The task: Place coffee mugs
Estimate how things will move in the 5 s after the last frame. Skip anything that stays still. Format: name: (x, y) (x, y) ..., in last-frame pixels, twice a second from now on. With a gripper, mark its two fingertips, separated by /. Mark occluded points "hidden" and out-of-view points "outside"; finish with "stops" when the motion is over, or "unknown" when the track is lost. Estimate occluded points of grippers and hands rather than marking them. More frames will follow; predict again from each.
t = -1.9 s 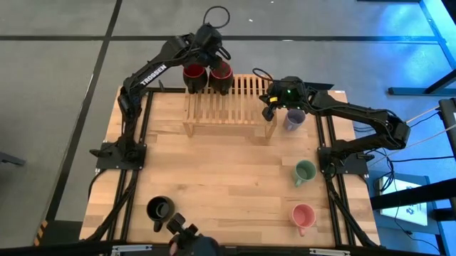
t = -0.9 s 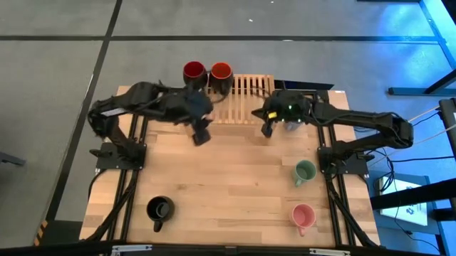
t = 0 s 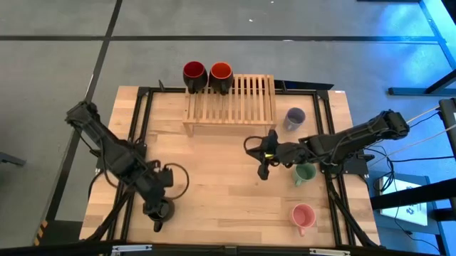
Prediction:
black mug: (160, 211) (160, 211) (161, 210) (170, 202) (191, 186) (210, 175) (221, 169) (228, 163) (234, 159) (237, 157) (238, 155)
robot's left gripper: (163, 191)/(163, 197) (162, 193)/(162, 199) (160, 192)/(160, 198) (169, 190)/(169, 191) (196, 170)/(196, 170) (213, 163)/(213, 164) (219, 154)/(219, 154) (222, 150)/(222, 150) (229, 148)/(229, 148) stops
robot's right gripper: (246, 152)/(247, 152) (246, 153)/(246, 153) (246, 153)/(246, 152) (246, 153)/(246, 152) (246, 152)/(246, 152) (246, 152)/(246, 152) (250, 153)/(250, 152) (247, 168)/(250, 160) (241, 176)/(245, 169) (242, 170)/(246, 164) (241, 167)/(244, 164)

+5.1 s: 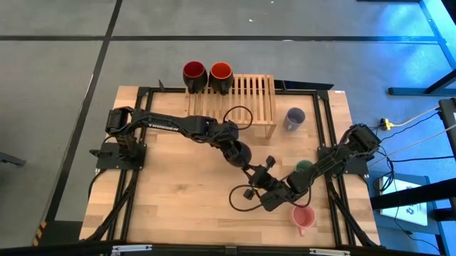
black mug: (238, 155) (238, 155) (241, 153) (251, 148) (259, 140) (254, 125) (249, 96) (248, 81) stops
robot's left gripper: (231, 147)/(231, 147) (231, 147)/(231, 147) (230, 144)/(232, 147) (222, 137)/(224, 141) (215, 143)/(217, 148) (213, 152)/(214, 157) (211, 156)/(212, 161) (209, 141)/(211, 146) (210, 135)/(212, 140) stops
robot's right gripper: (241, 166)/(243, 163) (242, 165)/(244, 163) (242, 167)/(243, 165) (245, 164)/(245, 163) (247, 162)/(247, 161) (246, 143)/(246, 143) (239, 113)/(240, 112) (245, 96)/(245, 96) (244, 90)/(244, 90) stops

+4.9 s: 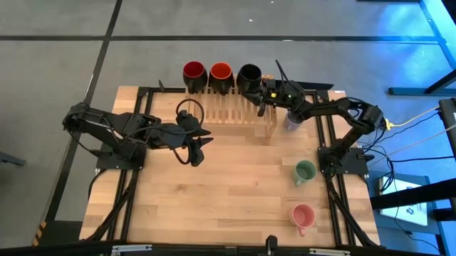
green mug: (304, 172) (304, 172) (304, 172) (304, 172) hidden hidden hidden hidden (280, 157) (261, 124) hidden
robot's left gripper: (211, 133)/(213, 138) (211, 134)/(213, 139) (211, 134)/(213, 139) (211, 134)/(213, 139) (213, 142)/(214, 148) (214, 150)/(215, 155) (215, 152)/(216, 157) (215, 151)/(216, 156) (207, 151)/(207, 156) stops
robot's right gripper: (242, 92)/(242, 91) (240, 93)/(241, 88) (244, 96)/(246, 91) (257, 113)/(258, 108) (273, 173)/(274, 168) (292, 180)/(297, 177) (294, 177)/(300, 174) (295, 178)/(296, 177) (278, 164)/(278, 163) (259, 124)/(259, 124) (248, 118)/(248, 118)

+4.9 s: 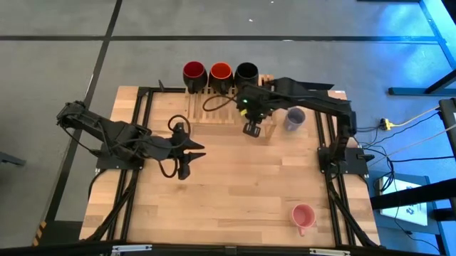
pink mug: (303, 218) (303, 218) (303, 218) (303, 218) (303, 218) (303, 218) hidden hidden hidden hidden (252, 171)
robot's right gripper: (249, 117)/(249, 117) (248, 112)/(248, 112) (247, 113)/(247, 111) (243, 108)/(246, 102) (245, 129)/(247, 122) (261, 175)/(262, 166) (293, 205)/(297, 200) (292, 222)/(297, 218) (292, 216)/(292, 216) (259, 183)/(259, 183) (240, 175)/(240, 175)

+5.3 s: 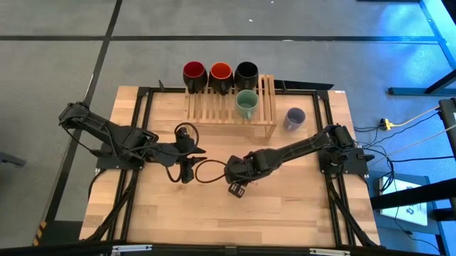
pink mug: hidden (242, 171) (242, 171) (242, 171) (242, 171) (236, 166) (229, 161) (220, 126) (219, 109) (222, 104) (224, 105)
robot's left gripper: (206, 153)/(207, 158) (205, 153)/(206, 158) (205, 152)/(206, 158) (205, 147)/(207, 152) (205, 142)/(207, 147) (206, 143)/(208, 147) (189, 153)/(189, 157) (178, 150)/(177, 155) stops
robot's right gripper: (238, 178)/(239, 177) (244, 180)/(246, 173) (261, 187)/(263, 180) (256, 183)/(258, 176) (253, 180)/(256, 174) (252, 180)/(253, 179) (240, 172)/(240, 171) (229, 137)/(230, 137) (220, 121)/(221, 120) (227, 116)/(228, 116) (227, 117)/(229, 117)

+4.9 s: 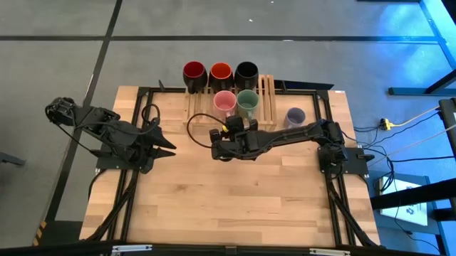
purple mug: (294, 119) (294, 119) (294, 119) (294, 119) (294, 119) (294, 119) (294, 119) (293, 125) (291, 134) (285, 145) (270, 162)
robot's left gripper: (176, 149)/(176, 154) (176, 149)/(176, 154) (176, 149)/(176, 154) (178, 146)/(178, 151) (179, 136)/(180, 141) (179, 131)/(180, 136) stops
robot's right gripper: (227, 117)/(229, 117) (224, 119)/(232, 118) (244, 147)/(253, 142) (280, 143)/(290, 140) (300, 129)/(309, 130) (304, 118)/(313, 121) (300, 114)/(308, 117) (304, 117)/(306, 118) (305, 122)/(305, 122) (293, 140)/(293, 140) (272, 157)/(272, 157)

